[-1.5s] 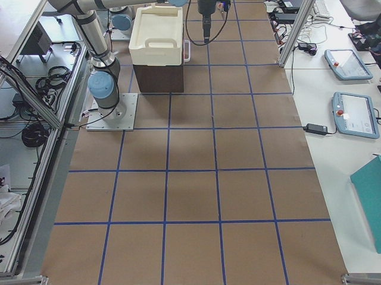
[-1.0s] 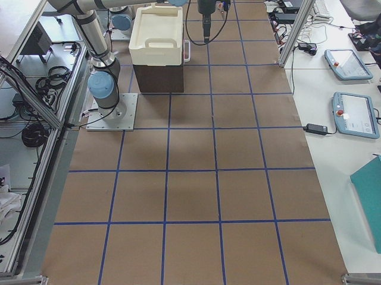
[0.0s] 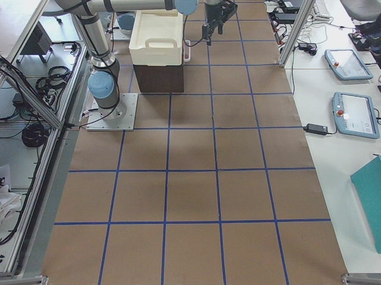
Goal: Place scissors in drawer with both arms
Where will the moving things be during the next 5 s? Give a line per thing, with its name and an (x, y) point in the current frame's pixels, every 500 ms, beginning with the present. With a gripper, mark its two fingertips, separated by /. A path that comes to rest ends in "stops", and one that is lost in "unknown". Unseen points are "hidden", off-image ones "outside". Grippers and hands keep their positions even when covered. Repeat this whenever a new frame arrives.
robot's left gripper: outside outside outside (229, 2)/(218, 2) (227, 8)/(217, 7) (227, 10)/(217, 9) (227, 11)/(217, 11) (226, 12)/(218, 11) (224, 11)/(220, 11) (225, 8)/(221, 8) (226, 5)/(222, 5)
robot's right gripper: (220, 34)/(210, 45) (217, 40)/(202, 45) (210, 46)/(195, 46) (206, 48)/(192, 47) (204, 50)/(190, 48) (202, 52)/(189, 49) (202, 53)/(188, 49) (200, 54)/(187, 50) (200, 56)/(187, 51) stops

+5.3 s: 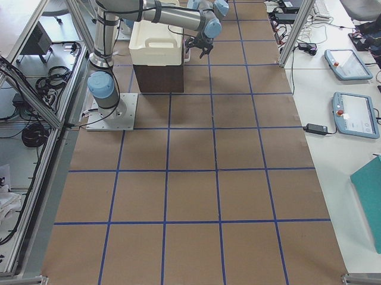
wooden drawer with white handle: (170, 53) (170, 53) (173, 53) (176, 53) (179, 53) (182, 53) (185, 53) (187, 53) (189, 53) (191, 54) (193, 54)
robot's left gripper: (226, 4)/(222, 4) (227, 2)/(223, 2) (227, 3)/(222, 3) (227, 3)/(222, 4) (227, 5)/(222, 5) (226, 5)/(222, 5) (225, 7)/(220, 7) (224, 8)/(219, 8) stops
robot's right gripper: (199, 58)/(186, 53) (199, 59)/(186, 54) (205, 57)/(192, 54) (209, 55)/(195, 53) (212, 54)/(198, 53) (216, 54)/(202, 53) (218, 54)/(204, 54) (220, 54)/(207, 53) (222, 54)/(209, 53) (224, 54)/(211, 54) (226, 54)/(212, 54)

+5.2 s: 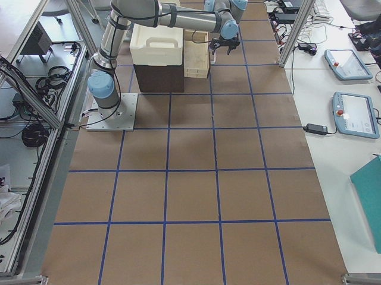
orange-handled scissors: hidden hidden hidden hidden hidden hidden hidden hidden (211, 19) (205, 28) (200, 37)
robot's left gripper: (223, 10)/(218, 10) (222, 7)/(217, 8) (222, 7)/(217, 8) (221, 9)/(216, 9) (220, 10)/(215, 10) (219, 10)/(214, 10) (219, 11)/(214, 11) (218, 11)/(213, 11) (212, 19)/(206, 20) (204, 31)/(199, 31) (201, 39)/(196, 39)
robot's right gripper: (227, 55)/(213, 54) (228, 54)/(215, 54) (229, 55)/(215, 56) (231, 55)/(218, 56) (231, 56)/(218, 56) (231, 51)/(217, 52) (229, 42)/(217, 46) (228, 42)/(220, 51) (222, 37)/(217, 48) (219, 38)/(216, 50) (219, 40)/(216, 52)

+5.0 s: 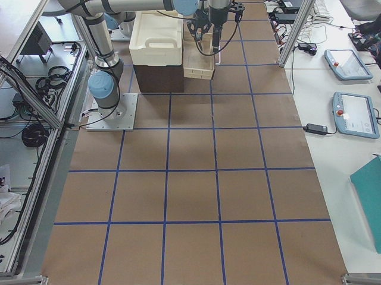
orange-handled scissors: (199, 38) (199, 44) (198, 48) (197, 51) (195, 54) stops
robot's left gripper: (201, 39)/(196, 39) (200, 44)/(195, 44) (200, 49)/(195, 49) (200, 51)/(194, 51) (197, 56)/(192, 55) (199, 56)/(191, 55) (208, 45)/(200, 46) (215, 24)/(206, 26) (216, 4)/(208, 7) outside outside
robot's right gripper: (219, 40)/(216, 52) (218, 40)/(216, 52) (214, 39)/(215, 51) (213, 38)/(214, 50) stops

